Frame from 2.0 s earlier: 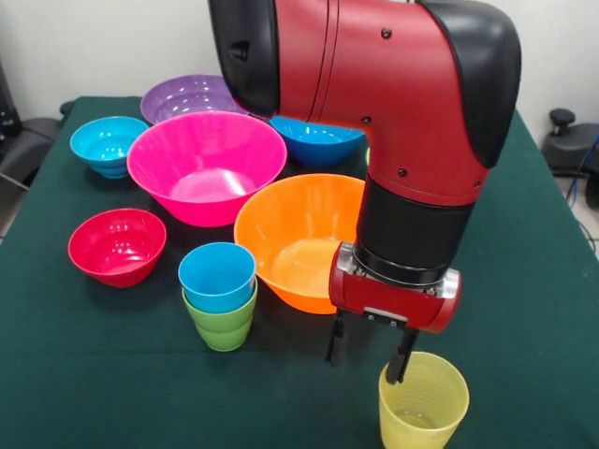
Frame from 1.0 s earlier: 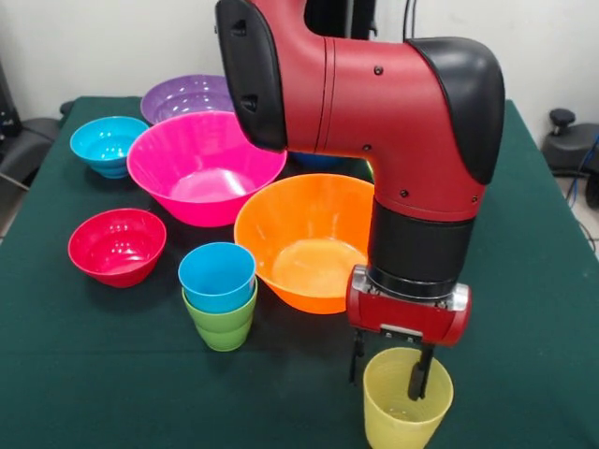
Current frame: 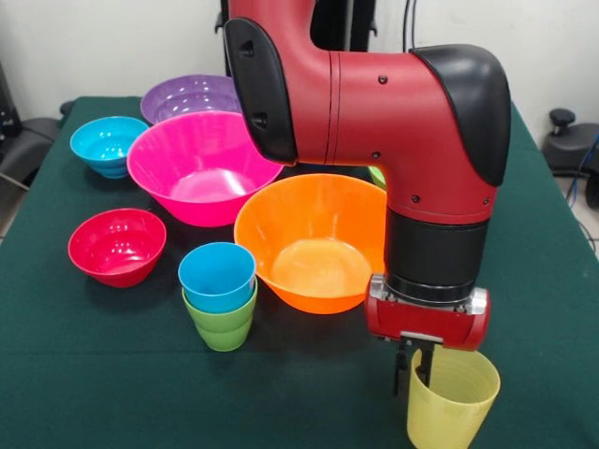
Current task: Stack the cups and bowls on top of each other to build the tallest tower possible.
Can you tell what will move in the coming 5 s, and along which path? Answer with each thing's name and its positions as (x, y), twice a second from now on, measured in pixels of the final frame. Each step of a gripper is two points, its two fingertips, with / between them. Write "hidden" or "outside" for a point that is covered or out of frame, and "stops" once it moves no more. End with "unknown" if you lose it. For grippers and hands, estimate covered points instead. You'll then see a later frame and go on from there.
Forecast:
yellow translucent cup: (451, 398) (457, 388) (464, 367) (456, 356) (400, 336) (328, 290) (278, 236) (250, 189) (224, 168) (233, 166) (226, 178)
gripper: (413, 400)/(413, 400) (419, 393)/(419, 393) (424, 364)/(424, 364) (424, 361)/(424, 361) (363, 339)/(363, 339) (268, 300)/(268, 300) (242, 237)/(242, 237) (211, 197)/(211, 197) (192, 179)/(192, 179) (202, 180)/(202, 180) (190, 194)/(190, 194)

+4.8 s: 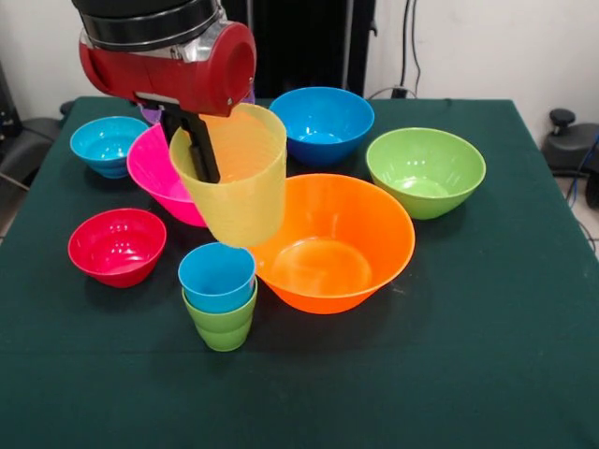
yellow translucent cup: (231, 173) (217, 186) (214, 196) (215, 212) (202, 214) (179, 211) (187, 213) (201, 214) (210, 221) (210, 225) (213, 228)
gripper: (196, 189)/(196, 189) (182, 199)/(182, 199) (180, 204)/(180, 204) (181, 221)/(181, 221) (170, 220)/(170, 220) (146, 216)/(146, 216) (157, 219)/(157, 219) (175, 220)/(175, 220) (183, 230)/(183, 230) stops

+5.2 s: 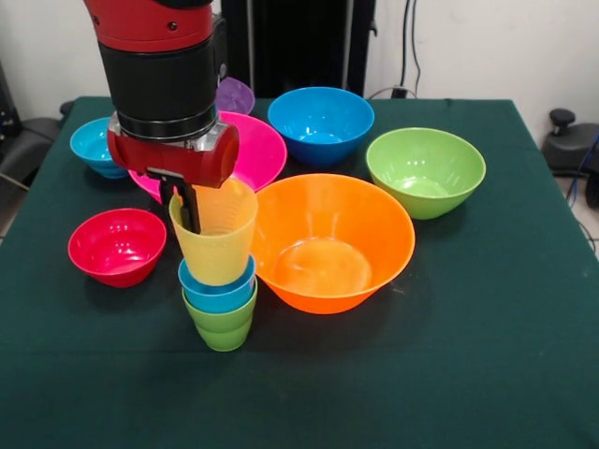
yellow translucent cup: (214, 229) (222, 240) (225, 243) (225, 241) (222, 237) (214, 233) (213, 233) (214, 234) (213, 238) (206, 245) (204, 250)
gripper: (194, 247)/(194, 247) (198, 248)/(198, 248) (198, 246)/(198, 246) (193, 242)/(193, 242) (186, 239)/(186, 239) (186, 239)/(186, 239) (189, 239)/(189, 239) (188, 243)/(188, 243) (176, 253)/(176, 253) (181, 259)/(181, 259) (188, 261)/(188, 261)

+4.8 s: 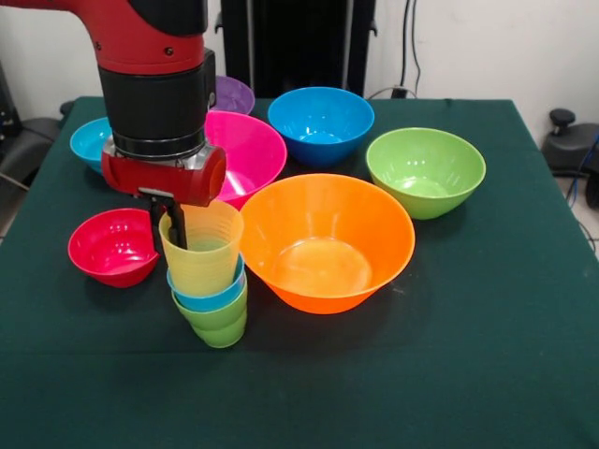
yellow translucent cup: (201, 250) (209, 252) (214, 253) (215, 253) (218, 255) (221, 266) (221, 273) stops
blue cup: (207, 280) (212, 279) (216, 279) (217, 280) (220, 282) stops
green cup: (212, 309) (217, 309) (219, 310) (221, 311) (223, 313) stops
gripper: (175, 256)/(175, 256) (186, 261)/(186, 261) (188, 261)/(188, 261) (189, 262)/(189, 262) (193, 263)/(193, 263) (200, 265)/(195, 264) (223, 270)/(187, 264) (225, 269)/(188, 264) (220, 262)/(183, 256) (219, 253)/(181, 246) (223, 242)/(182, 234)

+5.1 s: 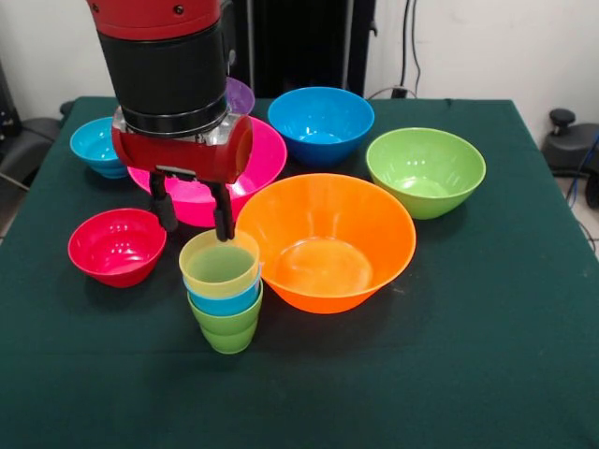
gripper: (219, 239)/(178, 231) (218, 215)/(176, 207) (207, 194)/(164, 185) (158, 156)/(120, 147) (122, 153)/(89, 143) (131, 133)/(100, 124) (133, 130)/(103, 123) (102, 125)/(74, 117) (91, 130)/(65, 123) (108, 153)/(83, 147) (126, 162)/(101, 158)

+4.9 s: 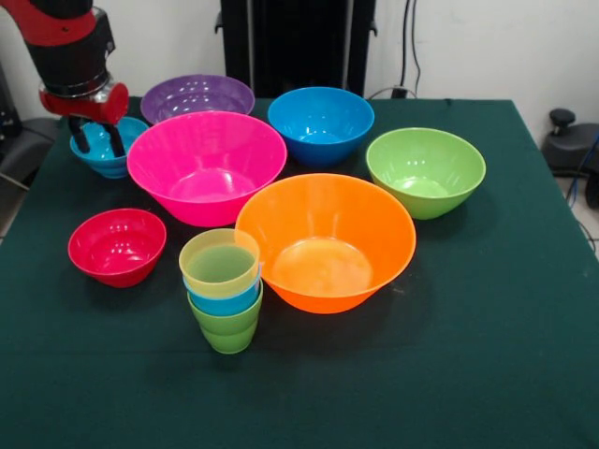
small light blue bowl: (110, 146) (109, 149) (107, 149) (96, 149) (96, 149) (96, 149) (96, 149) (96, 149) (96, 149) (95, 149) (88, 149)
gripper: (119, 159)/(93, 154) (131, 164)/(106, 160) (128, 163)/(103, 159) (97, 154)/(72, 148) (78, 144)/(52, 138) (73, 140)/(46, 133) (85, 145)/(58, 139) (103, 153)/(76, 149) (109, 156)/(82, 152) (104, 154)/(77, 151) (88, 147)/(61, 143)

